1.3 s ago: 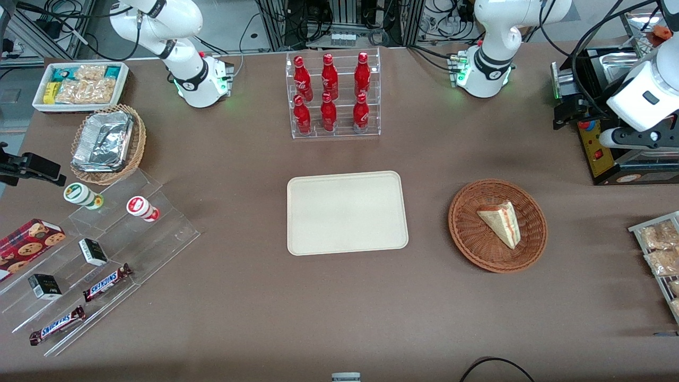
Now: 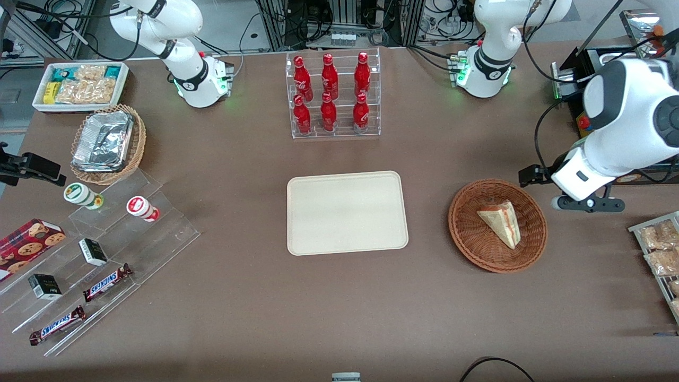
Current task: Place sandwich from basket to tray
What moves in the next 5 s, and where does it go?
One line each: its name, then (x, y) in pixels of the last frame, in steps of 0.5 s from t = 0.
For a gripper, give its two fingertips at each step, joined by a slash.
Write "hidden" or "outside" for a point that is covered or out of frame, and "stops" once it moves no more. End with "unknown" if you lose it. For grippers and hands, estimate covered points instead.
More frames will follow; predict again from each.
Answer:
triangular sandwich: (502, 223) (502, 223) (502, 223) (502, 223) (502, 223) (502, 223) (504, 225) (483, 224) (433, 229) (382, 230) (358, 222)
gripper: (523, 184)/(559, 185) (513, 200)/(545, 197) (511, 210)/(536, 195) (506, 220)/(527, 202) (500, 223)/(519, 204) (495, 223)/(514, 204) (500, 220)/(508, 213) (491, 215)/(496, 212) (435, 216)/(441, 214) (371, 219)/(376, 218) (355, 211)/(360, 209)

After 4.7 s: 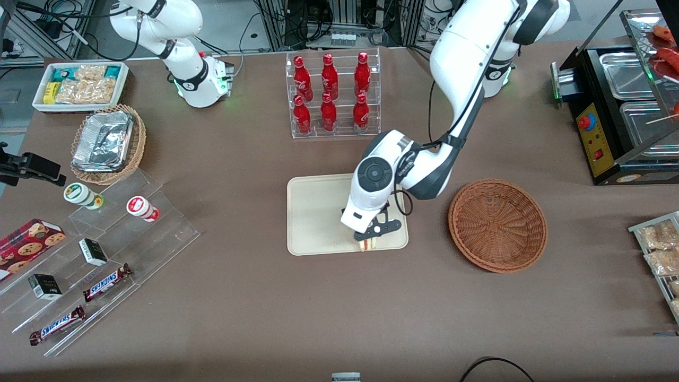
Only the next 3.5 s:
triangular sandwich: (365, 228) (353, 219) (349, 213) stops
gripper: (362, 216)/(367, 215) (351, 207)/(356, 206) (346, 203)/(351, 201) (333, 203)/(352, 197) (326, 203)/(357, 196) (378, 207)/(412, 198) (455, 205)/(491, 202) (510, 183)/(548, 184)

